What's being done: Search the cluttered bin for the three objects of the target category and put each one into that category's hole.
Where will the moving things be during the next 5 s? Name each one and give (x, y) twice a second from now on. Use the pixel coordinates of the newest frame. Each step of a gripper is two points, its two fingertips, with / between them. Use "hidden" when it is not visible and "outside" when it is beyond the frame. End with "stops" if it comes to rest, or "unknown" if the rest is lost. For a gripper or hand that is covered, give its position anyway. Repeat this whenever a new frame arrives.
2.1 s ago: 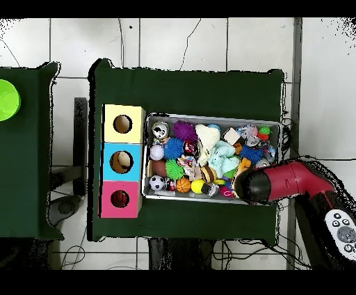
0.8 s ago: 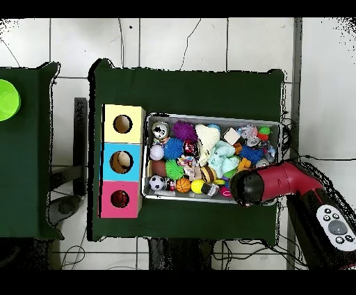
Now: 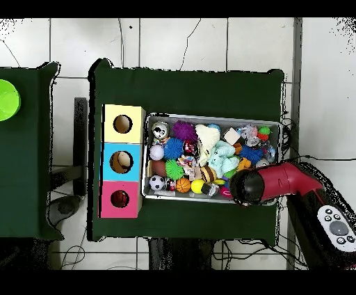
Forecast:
gripper: (244, 198)/(248, 188) (237, 199)/(241, 189) (228, 198)/(233, 188) (228, 197)/(233, 187) (234, 202)/(237, 191) (236, 200)/(239, 190) (240, 199)/(243, 189) (242, 199)/(245, 189) (239, 198)/(242, 188) stops

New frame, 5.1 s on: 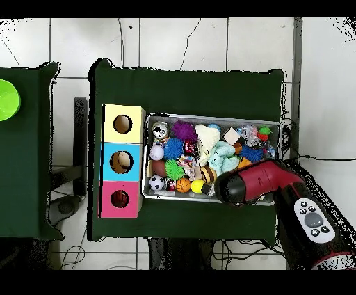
gripper: (240, 197)/(243, 187) (239, 194)/(242, 184) (238, 191)/(242, 182) (239, 192)/(242, 182) (237, 192)/(241, 183) (236, 195)/(241, 186) (238, 200)/(243, 191) (239, 201)/(245, 192) (235, 205)/(240, 196) stops

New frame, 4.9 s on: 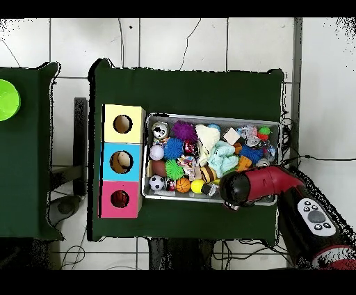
gripper: (234, 204)/(238, 195) (235, 204)/(239, 195) (239, 204)/(243, 195) (248, 203)/(253, 194) (251, 202)/(256, 193) (250, 201)/(255, 192) (246, 187)/(251, 178) (241, 185)/(247, 176) (241, 186)/(246, 177) (238, 192)/(243, 183) (237, 195)/(242, 186)

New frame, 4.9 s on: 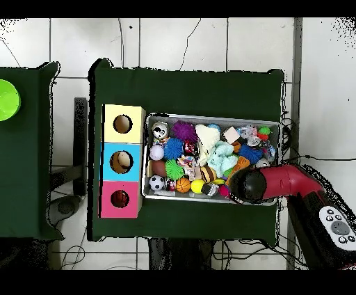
gripper: (237, 195)/(242, 186) (238, 194)/(243, 186) (240, 195)/(245, 186) (245, 192)/(245, 192) (244, 192)/(244, 192) (241, 195)/(241, 195) (233, 198)/(233, 198) (215, 198)/(215, 198) (177, 207)/(177, 207) (134, 215)/(134, 215) (104, 209)/(104, 209)

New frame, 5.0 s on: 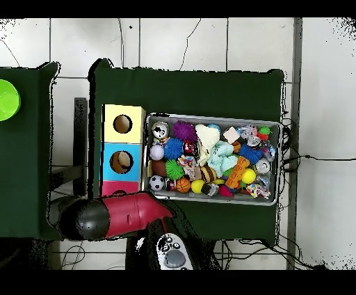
gripper: (104, 210)/(104, 210) (107, 197)/(107, 197) (109, 196)/(109, 196) (113, 194)/(113, 194) (135, 194)/(135, 194) (137, 194)/(137, 194) (141, 195)/(141, 195) (170, 192)/(170, 192) (182, 174)/(182, 174) (180, 154)/(180, 154) (191, 137)/(191, 137)

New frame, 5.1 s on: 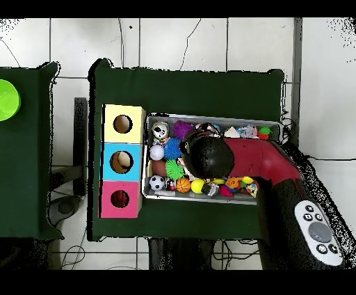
gripper: (195, 134)/(195, 134) (208, 127)/(208, 127) (211, 127)/(211, 127) (211, 126)/(211, 126) (215, 128)/(215, 128) (216, 130)/(226, 122) (221, 127)/(230, 118) (226, 135)/(234, 126) (227, 152)/(234, 143) (227, 156)/(235, 148) (228, 157)/(235, 150)

